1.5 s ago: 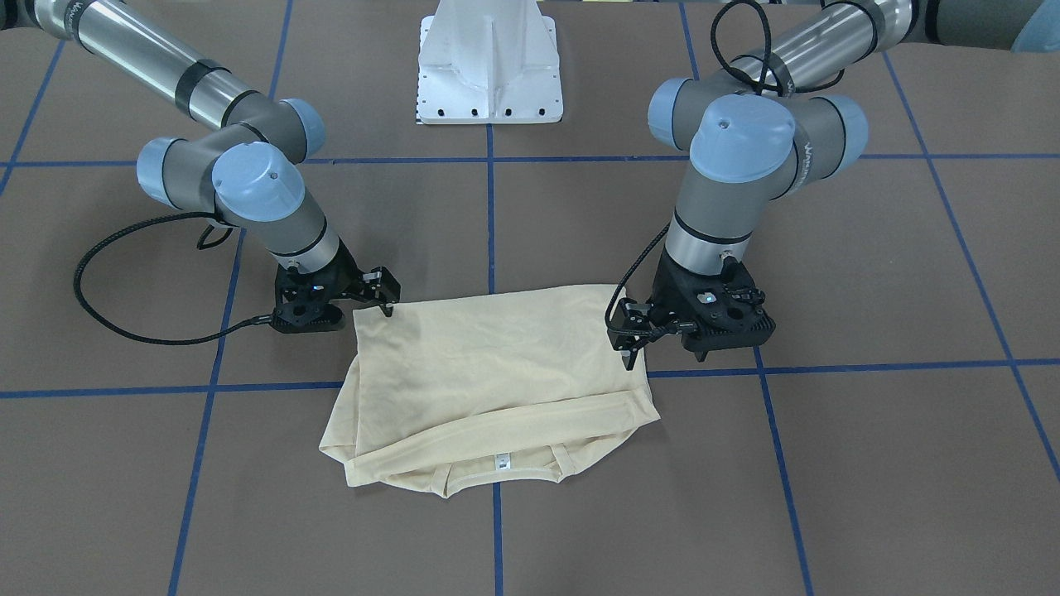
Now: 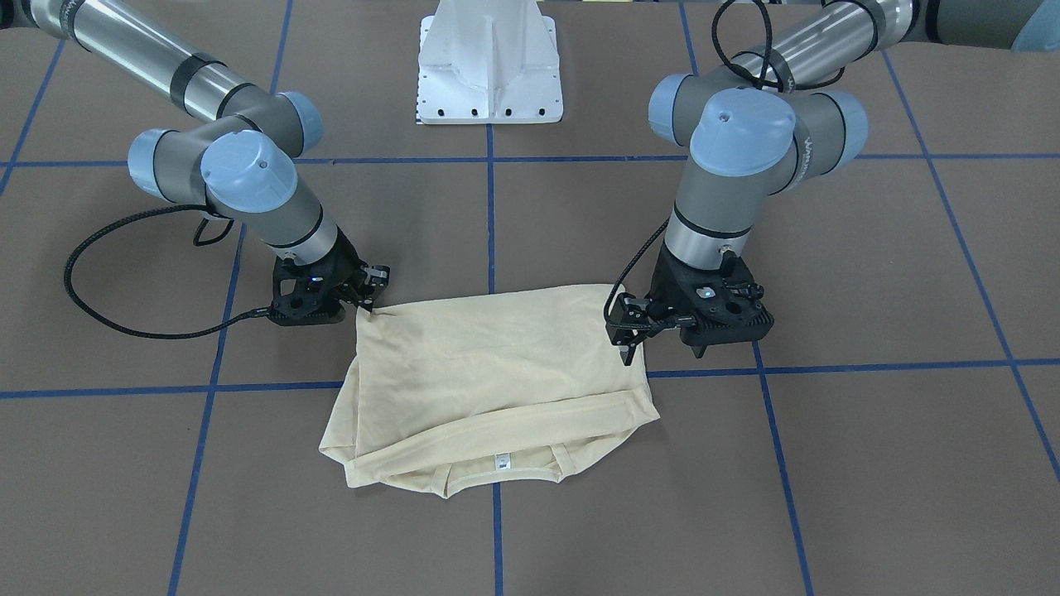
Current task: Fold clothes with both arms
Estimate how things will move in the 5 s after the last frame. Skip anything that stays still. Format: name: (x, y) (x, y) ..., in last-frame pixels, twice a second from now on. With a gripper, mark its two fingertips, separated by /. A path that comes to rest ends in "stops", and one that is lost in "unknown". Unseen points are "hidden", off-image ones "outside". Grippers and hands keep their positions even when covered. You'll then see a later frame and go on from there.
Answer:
cream T-shirt: (489, 386) (461, 325) (433, 265) (406, 205) stops
robot's left gripper: (693, 354)/(627, 361) (694, 353)/(629, 360) (698, 345)/(633, 350) (697, 343)/(632, 348) (677, 320)/(613, 323) (589, 227)/(535, 227) (547, 184)/(499, 181) (549, 201)/(502, 201) (555, 215)/(510, 216) (555, 221)/(513, 222) (556, 227)/(515, 228)
robot's right gripper: (369, 309)/(368, 309) (378, 239)/(376, 239) (356, 142)/(355, 142) (380, 76)/(378, 76) (398, 107)/(364, 107) (390, 188)/(339, 189) (361, 226)/(307, 231) stops

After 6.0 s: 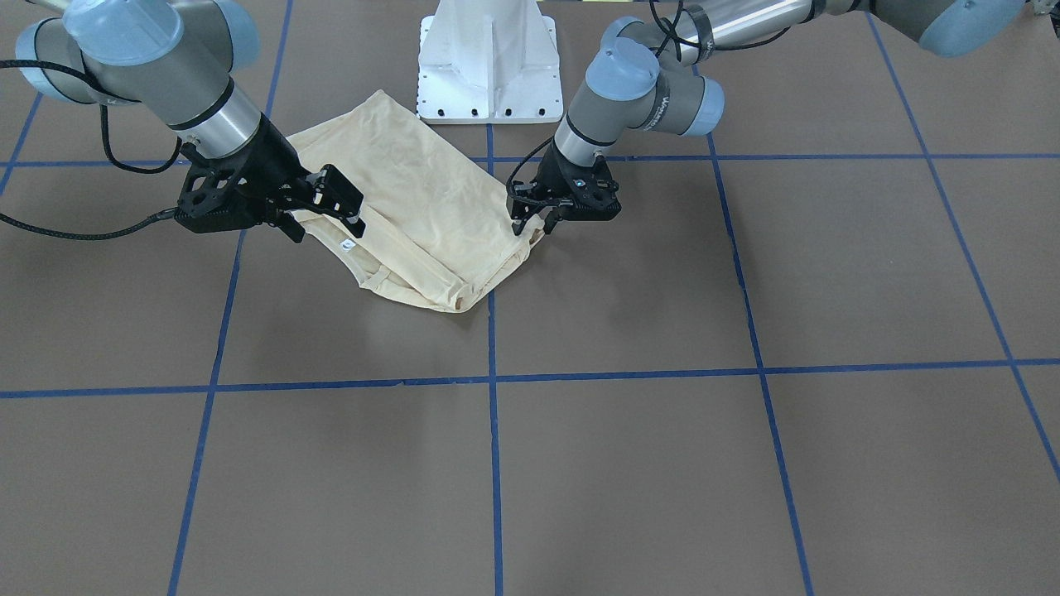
cream T-shirt: (407, 207) (410, 212) (412, 216) (425, 246) (440, 280) (450, 303) (454, 308) stops
robot's left gripper: (542, 232)/(513, 232) (522, 232)/(521, 232) (521, 260)/(520, 260) (519, 321)/(518, 321) (535, 370)/(533, 371) (528, 414)/(526, 414) (528, 423)/(526, 424) (576, 415)/(533, 419) (653, 371)/(601, 371) (680, 339)/(627, 336) (681, 334)/(628, 331)
robot's right gripper: (360, 234)/(305, 239) (357, 236)/(301, 241) (355, 237)/(300, 241) (353, 239)/(297, 243) (351, 241)/(295, 245) (347, 242)/(292, 245) (347, 241)/(292, 244) (364, 242)/(307, 248) (395, 247)/(333, 255) (407, 262)/(348, 273) (422, 268)/(366, 281)

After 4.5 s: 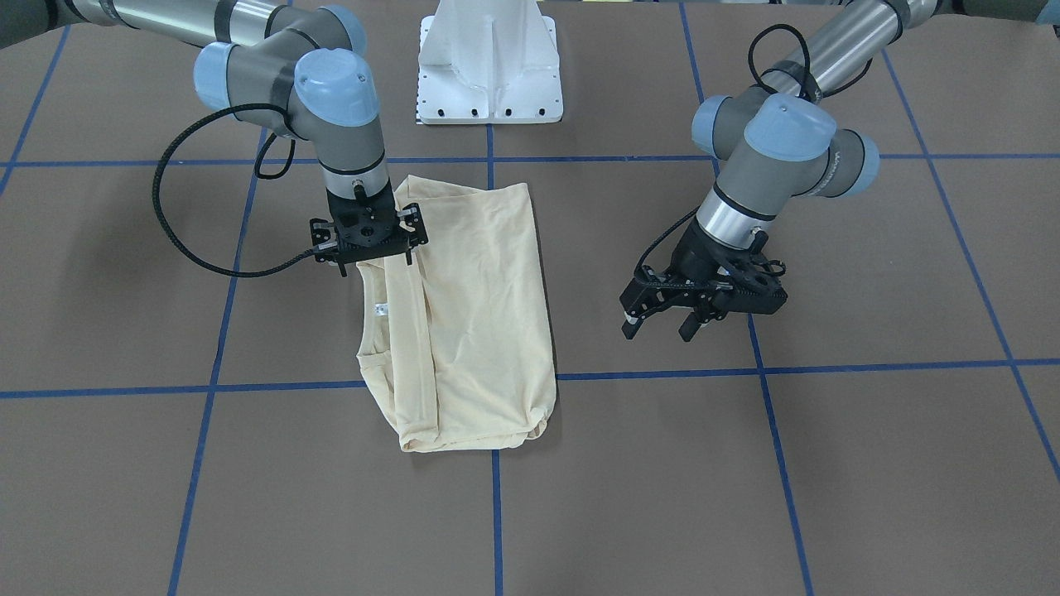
robot's right gripper: (407, 261)/(348, 272) (421, 268)/(365, 280) (421, 268)/(367, 280) (407, 270)/(353, 281) (384, 280)/(328, 292) (368, 287)/(310, 300) (332, 299)/(272, 312) (345, 284)/(284, 301) (396, 303)/(334, 324) (408, 354)/(348, 374) (402, 365)/(343, 384)

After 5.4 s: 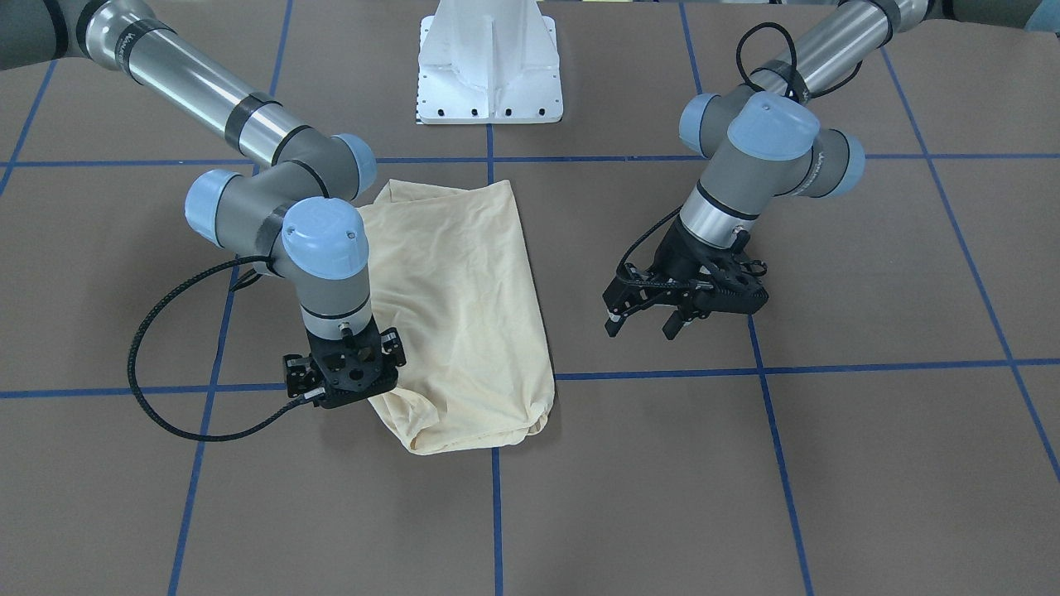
robot's left gripper: (663, 337)/(610, 334) (663, 337)/(609, 333) (661, 334)/(607, 329) (655, 322)/(600, 313) (655, 316)/(598, 305) (654, 315)/(598, 304) (651, 314)/(595, 303) (649, 314)/(593, 302) (647, 306)/(590, 292) (648, 304)/(592, 291) (632, 282)/(579, 271)
robot's right gripper: (383, 381)/(322, 400) (320, 422)/(252, 441) (321, 433)/(249, 457) (364, 410)/(297, 436) (427, 390)/(365, 415) (436, 392)/(376, 417) (423, 396)/(363, 420) (406, 405)/(345, 429) (380, 422)/(317, 445) (351, 441)/(284, 466) (369, 410)/(304, 439)

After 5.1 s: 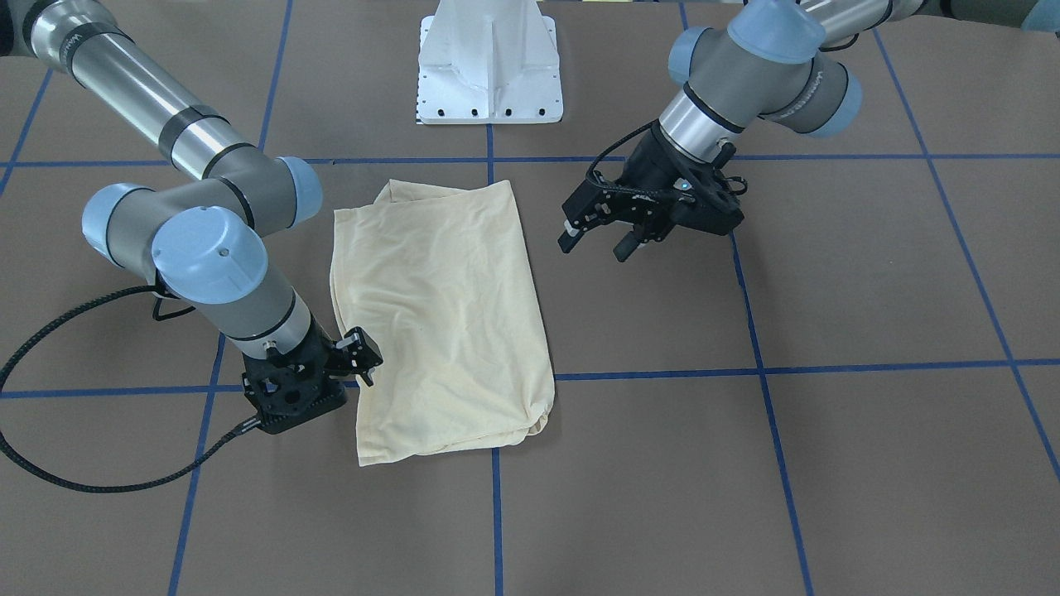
robot's left gripper: (614, 259)/(563, 250) (542, 194)/(498, 193) (516, 177)/(476, 183) (517, 193)/(479, 202) (512, 191)/(474, 199) (508, 191)/(473, 198) (498, 196)/(481, 199) (492, 197)/(491, 197) stops
robot's right gripper: (368, 387)/(304, 415) (338, 315)/(279, 333) (318, 260)/(262, 271) (320, 256)/(263, 265) (321, 256)/(265, 265) (323, 256)/(266, 266) (323, 256)/(267, 266) (331, 251)/(276, 256) (379, 232)/(326, 231) (411, 216)/(361, 212) (402, 219)/(353, 209)

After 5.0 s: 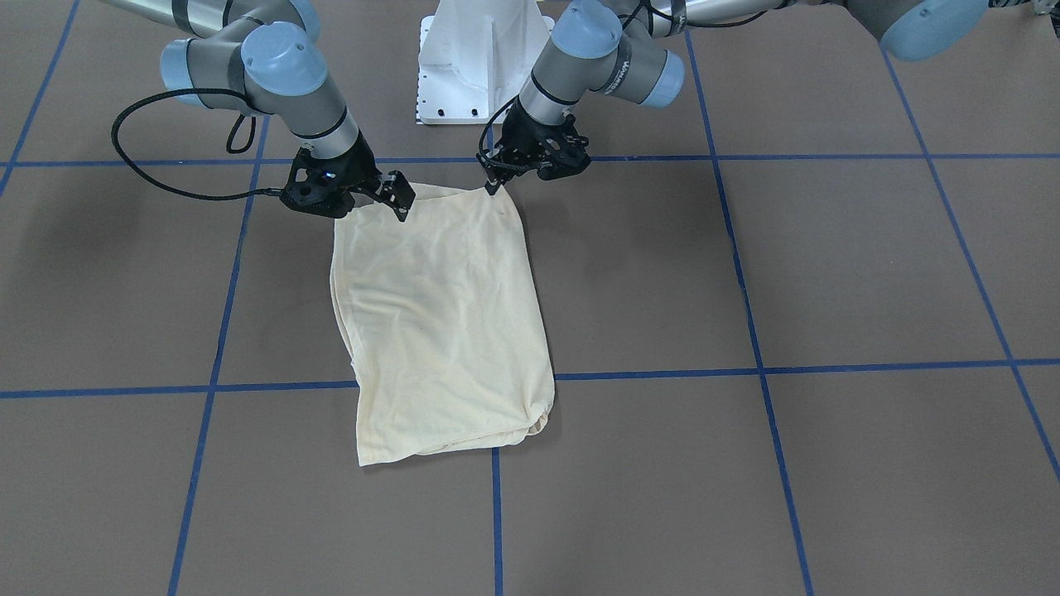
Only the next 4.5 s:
cream T-shirt: (441, 320) (441, 320) (440, 319) (439, 318) (439, 317) (439, 313) (439, 308) (441, 302) (444, 294) (448, 286)
robot's left gripper: (489, 193)/(487, 193) (488, 193)/(487, 193) (489, 193)/(488, 193) (490, 194)/(488, 194) (490, 194)/(489, 195) (490, 194)/(489, 195) (490, 189)/(489, 189) (481, 148)/(480, 148) (483, 135)/(482, 135) (497, 170)/(496, 170)
robot's right gripper: (401, 219)/(353, 209) (396, 216)/(348, 203) (395, 213)/(348, 198) (392, 214)/(353, 201) (384, 211)/(365, 205) (381, 208)/(379, 207) (381, 197)/(379, 196) (383, 175)/(380, 174) (389, 161)/(387, 161) (377, 202)/(375, 202)

